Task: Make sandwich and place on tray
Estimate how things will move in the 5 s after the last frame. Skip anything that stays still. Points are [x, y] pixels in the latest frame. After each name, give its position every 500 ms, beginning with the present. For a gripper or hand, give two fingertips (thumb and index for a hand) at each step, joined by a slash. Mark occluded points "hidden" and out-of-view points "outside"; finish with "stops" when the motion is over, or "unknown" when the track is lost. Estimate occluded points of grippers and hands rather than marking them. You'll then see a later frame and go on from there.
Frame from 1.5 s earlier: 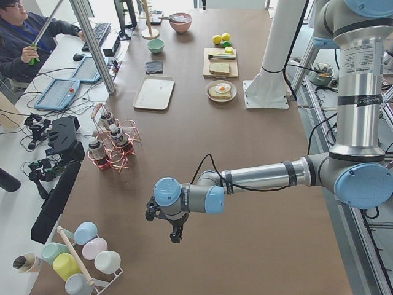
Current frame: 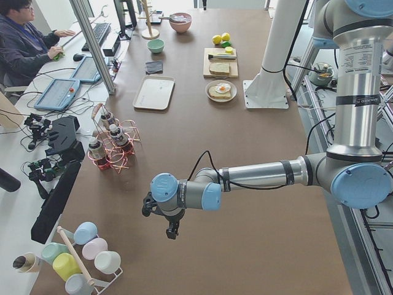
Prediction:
hand on the left: [62, 48]/[64, 52] [62, 48]/[65, 52] [63, 47]/[66, 51] [66, 48]/[70, 52] [74, 52]/[79, 55] [77, 53]/[84, 56] stops
hand on the right: [69, 36]/[76, 33] [79, 32]/[86, 30] [90, 29]/[97, 26] [97, 26]/[104, 24] [97, 26]/[103, 23] [97, 26]/[103, 23] [97, 26]/[104, 24] [97, 27]/[104, 25] [97, 28]/[104, 26] stops
robot's left gripper: [176, 234]/[182, 212] [176, 233]/[182, 212] [169, 228]/[177, 207] [157, 216]/[168, 196] [142, 180]/[154, 162] [144, 148]/[156, 133] [162, 133]/[168, 117] [181, 115]/[184, 101] [198, 105]/[198, 91] [208, 101]/[208, 88] [208, 101]/[209, 88]
robot's right gripper: [205, 10]/[204, 4] [205, 10]/[205, 4] [205, 9]/[205, 4] [203, 6]/[202, 0] [196, 2]/outside [194, 3]/outside [194, 8]/[194, 4] [199, 17]/[199, 15] [204, 31]/[205, 28] [215, 46]/[216, 42] [225, 56]/[225, 53]

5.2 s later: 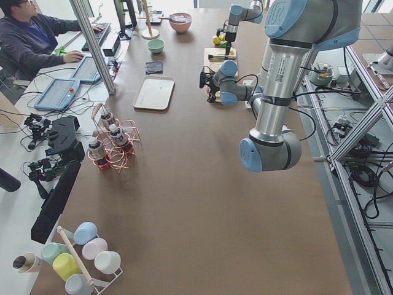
plain bread slice: [219, 69] [219, 69] [219, 69] [218, 67] [217, 64] [217, 63] [219, 70] [219, 79] [220, 86] stops
robot's right gripper: [225, 60]/[225, 58] [225, 65]/[225, 62] [226, 66]/[226, 64] [226, 65]/[226, 65] [225, 59]/[225, 59] [224, 58]/[224, 58] [227, 70]/[226, 70] [229, 78]/[229, 78] [228, 80]/[228, 80] [227, 81]/[226, 81] [222, 79]/[221, 76]

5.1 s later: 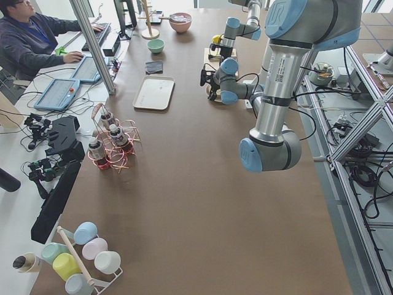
plain bread slice: [220, 88] [220, 88] [220, 88] [220, 88] [220, 88] [220, 88] [220, 88] [216, 86] [212, 83] [207, 80] [188, 80]
round white plate: [221, 91] [221, 91] [221, 91] [221, 91] [221, 91] [221, 91] [221, 91] [218, 89] [213, 86] [208, 83] [189, 83]
bread slice with fried egg: [220, 92] [220, 92] [220, 92] [220, 92] [220, 92] [220, 92] [220, 92] [216, 89] [212, 87] [207, 84] [188, 84]
robot's left gripper: [209, 99]/[210, 85] [210, 99]/[211, 86] [214, 100]/[215, 87] [215, 102]/[216, 89] [216, 105]/[217, 92] [220, 107]/[221, 96] [222, 105]/[222, 99] [222, 103]/[222, 100] [219, 100]/[219, 99] [209, 96]/[209, 95] [190, 95]/[190, 95]
robot's right gripper: [220, 77]/[218, 73] [199, 58]/[199, 53] [186, 32]/[185, 26] [190, 12]/[187, 6] [200, 6]/outside [201, 6]/outside [201, 5]/outside [201, 5]/outside [202, 5]/outside [202, 5]/outside [204, 7]/[202, 0]

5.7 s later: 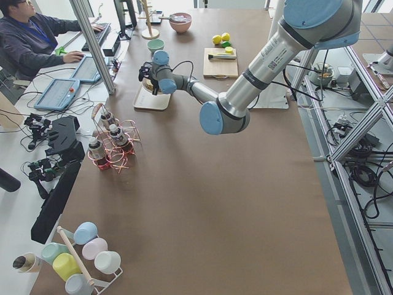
robot's left gripper: [156, 95]/[156, 95] [148, 96]/[148, 95] [152, 97]/[152, 97] [145, 99]/[148, 92] [148, 104]/[152, 91] [153, 120]/[159, 106] [149, 142]/[158, 127] [145, 166]/[156, 149] [153, 196]/[165, 178] [163, 218]/[174, 198] [166, 222]/[177, 201]

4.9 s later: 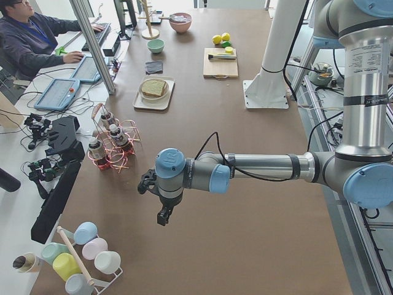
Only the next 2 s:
hand on the left: [78, 53]/[84, 56] [78, 53]/[84, 56] [77, 52]/[83, 55] [72, 49]/[78, 52] [69, 47]/[75, 50]

